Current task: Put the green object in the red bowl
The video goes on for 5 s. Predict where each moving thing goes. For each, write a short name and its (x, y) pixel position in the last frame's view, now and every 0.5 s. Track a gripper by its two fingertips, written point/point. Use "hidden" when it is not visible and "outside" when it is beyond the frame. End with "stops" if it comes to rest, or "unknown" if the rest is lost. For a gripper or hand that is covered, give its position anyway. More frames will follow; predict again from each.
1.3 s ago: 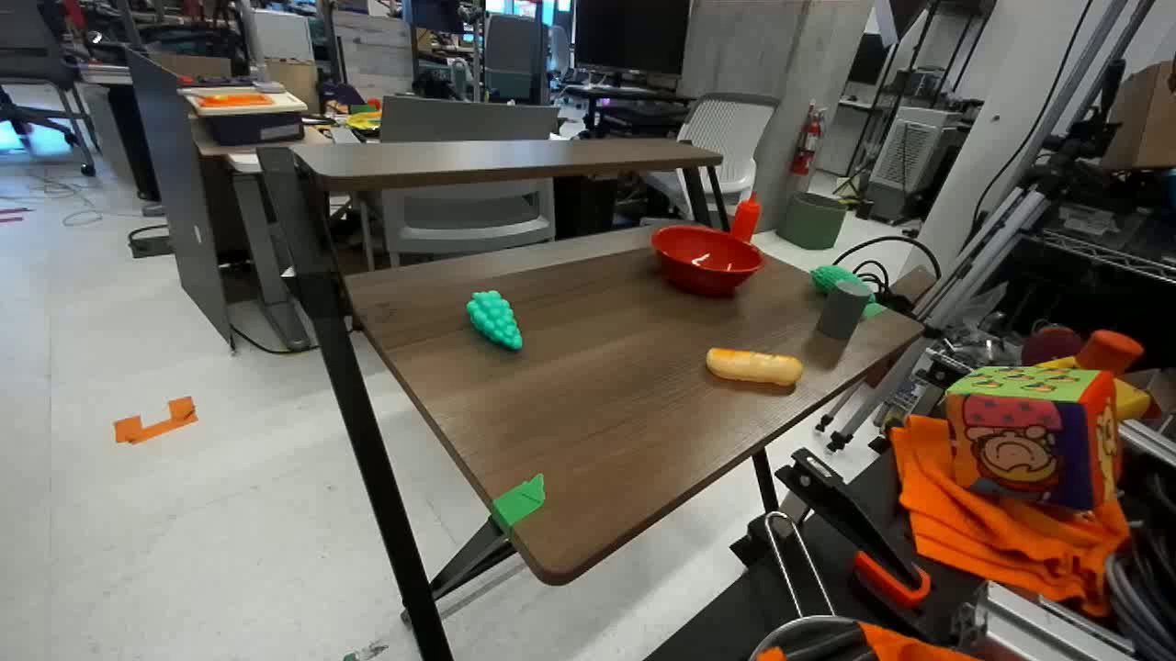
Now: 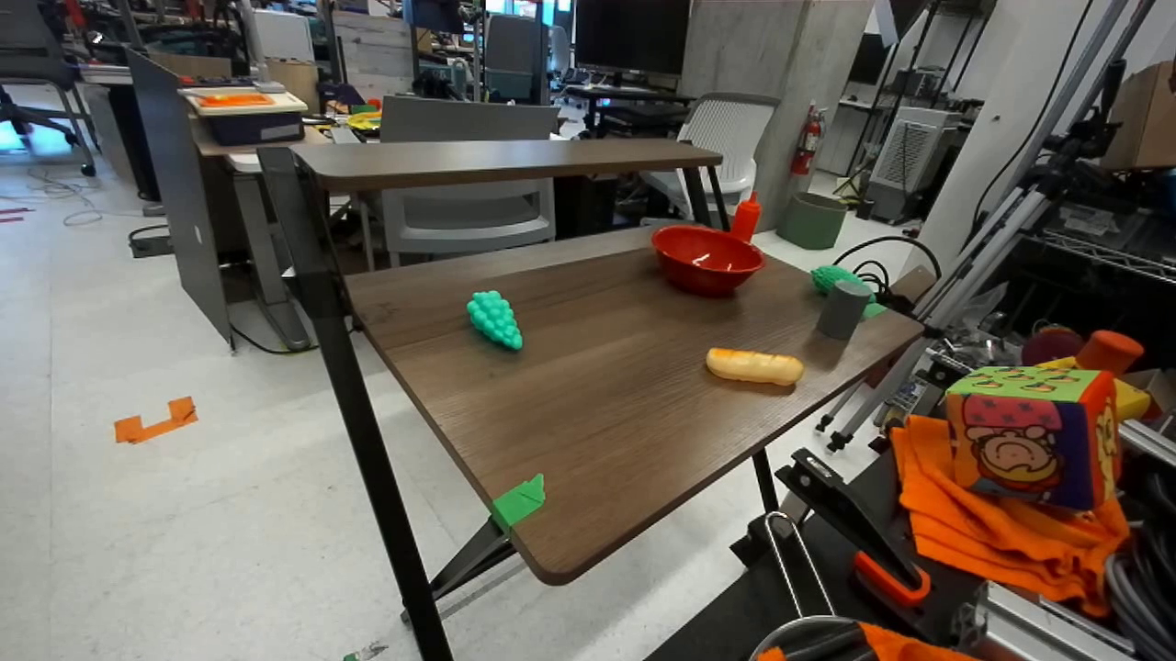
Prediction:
green bumpy toy vegetable: (838, 281) (838, 281) (838, 281) (838, 281) (838, 281) (829, 259) (819, 237) (785, 205) (741, 206) (714, 236) (702, 257)
gripper: outside (943, 106)/(918, 119) (877, 184)/(852, 198) (863, 235)/(838, 247) (852, 268)/(822, 281) (845, 289)/(824, 298) (832, 261)/(817, 267) (778, 193)/(763, 197) (731, 205)/(717, 213) (706, 245)/(690, 256) (703, 253)/(683, 269)

